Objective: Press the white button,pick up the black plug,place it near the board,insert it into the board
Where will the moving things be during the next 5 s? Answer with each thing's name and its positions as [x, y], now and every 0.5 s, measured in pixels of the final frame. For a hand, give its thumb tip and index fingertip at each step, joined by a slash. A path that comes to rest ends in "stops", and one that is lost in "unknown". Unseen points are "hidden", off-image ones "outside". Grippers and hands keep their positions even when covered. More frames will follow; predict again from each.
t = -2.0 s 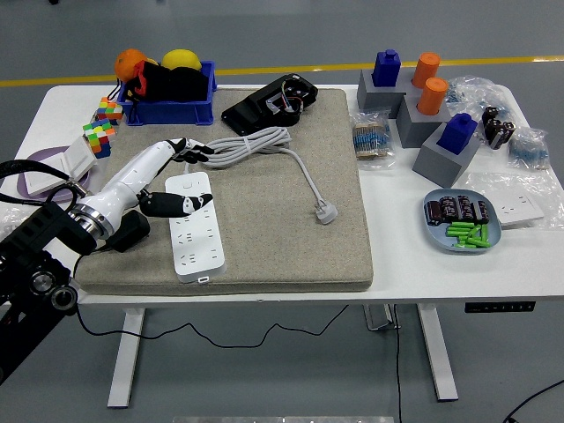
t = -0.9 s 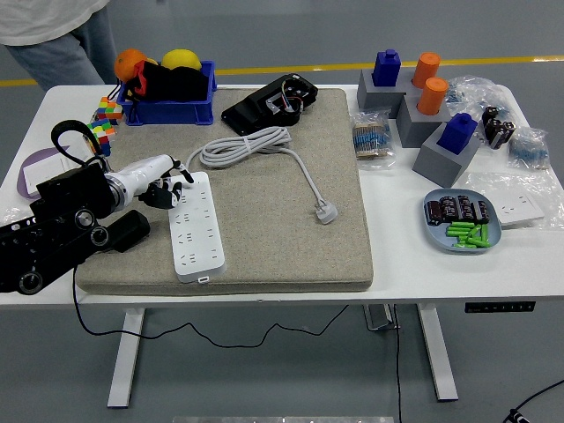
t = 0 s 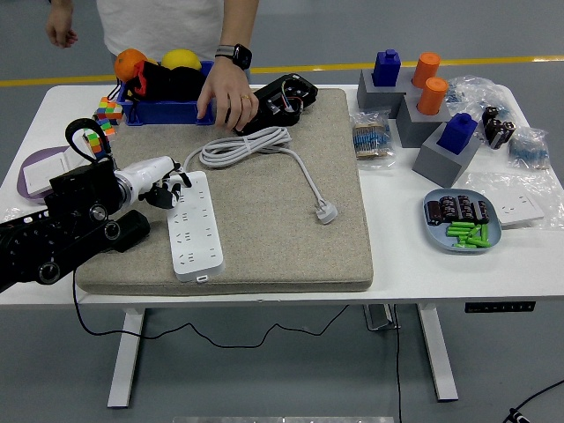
left robot hand: [178, 185]/[190, 185] [181, 181]/[193, 179] [175, 185]/[187, 184] [182, 187]/[193, 187] [176, 159]/[189, 150] [155, 202]/[155, 163] [147, 217]/[131, 178] [136, 229]/[122, 203] [135, 238]/[122, 216] [137, 243]/[123, 220] [138, 239]/[127, 219]
human hand with watch on the right: [200, 117]/[219, 129] [189, 170]/[212, 195] [185, 173]/[212, 195] [189, 174]/[216, 196] [181, 172]/[215, 196] stops
human hand on the left: [63, 44]/[57, 46] [119, 19]/[112, 19] [126, 27]/[118, 27] [136, 29]/[128, 29] [133, 32]/[126, 31] [131, 34]/[123, 33] [129, 34]/[121, 33] [131, 32]/[123, 31] stops

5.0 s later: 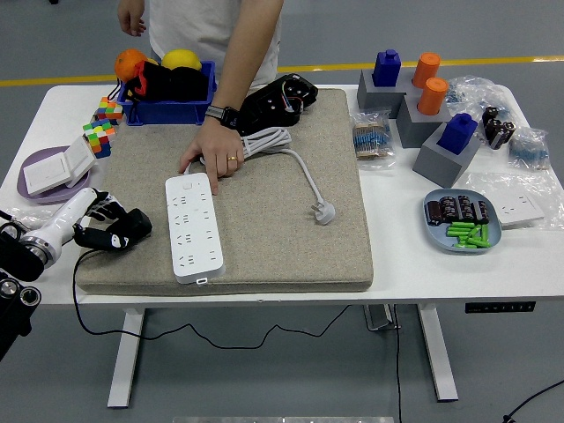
black plug adapter: [129, 229] [129, 228] [150, 209] [168, 206] [171, 211] [172, 215] stops
left robot hand: [138, 239]/[127, 219] [138, 239]/[128, 219] [158, 220]/[151, 198] [176, 215]/[170, 192] [179, 221]/[175, 197] [179, 225]/[177, 199] [182, 226]/[182, 198] [184, 226]/[186, 197] [182, 196]/[168, 137] [139, 159]/[111, 100] [104, 165]/[86, 134]
human hand with watch on the right: [181, 172]/[215, 194] [181, 172]/[215, 194] [181, 172]/[215, 194] [181, 173]/[215, 194] [181, 173]/[215, 194] [181, 173]/[215, 195] [182, 174]/[216, 195] [182, 174]/[217, 195] [182, 174]/[218, 195] [183, 161]/[218, 179] [184, 108]/[219, 122]
human hand on the left: [135, 34]/[127, 34] [133, 33]/[125, 33] [134, 34]/[126, 33] [135, 36]/[127, 35] [134, 36]/[126, 35] [133, 36]/[125, 36] [133, 37]/[125, 36] [132, 37]/[124, 37] [133, 36]/[125, 36] [119, 34]/[111, 34] outside

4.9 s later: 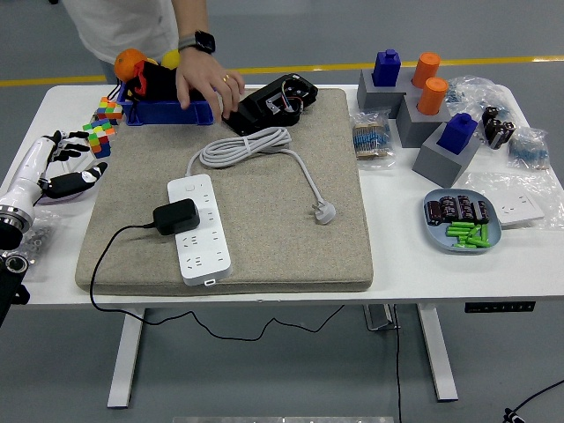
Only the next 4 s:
left robot hand: [107, 165]/[88, 135] [93, 165]/[76, 133] [97, 164]/[80, 131] [97, 162]/[79, 130] [98, 164]/[79, 133] [101, 168]/[85, 138] [100, 174]/[84, 145] stops

